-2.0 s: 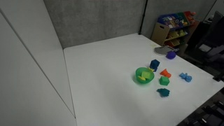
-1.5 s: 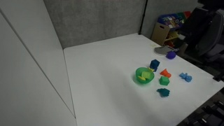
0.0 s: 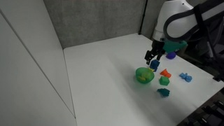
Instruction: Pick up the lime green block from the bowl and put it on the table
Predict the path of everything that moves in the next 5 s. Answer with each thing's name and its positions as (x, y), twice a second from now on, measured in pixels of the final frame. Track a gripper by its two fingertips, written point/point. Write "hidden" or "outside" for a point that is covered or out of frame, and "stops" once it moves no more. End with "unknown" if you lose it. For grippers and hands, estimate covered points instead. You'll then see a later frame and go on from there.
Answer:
lime green block: (146, 75) (146, 75) (146, 75) (146, 75) (146, 75) (146, 75) (146, 75) (145, 75) (145, 74) (143, 73) (140, 70)
gripper: (158, 60)/(149, 64) (157, 60)/(147, 64) (154, 64)/(146, 69) (150, 67)/(142, 72) (149, 70)/(142, 75) (149, 72)/(142, 77) (150, 73)/(143, 79) (150, 74)/(146, 78) (148, 74)/(147, 75) (146, 74)/(145, 74) (143, 68)/(142, 69)

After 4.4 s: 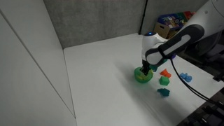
lime green block: (144, 74) (141, 71) (135, 68) (132, 73) (129, 82) (121, 78) stops
gripper: (147, 74)/(146, 75) (144, 69)/(143, 70) (138, 66)/(138, 67) (136, 72)/(135, 72) (142, 74)/(138, 76) (147, 69)/(139, 73) (153, 64)/(144, 68) (166, 56)/(155, 60) (178, 50)/(167, 53) (183, 48)/(172, 51) (183, 48)/(172, 52)

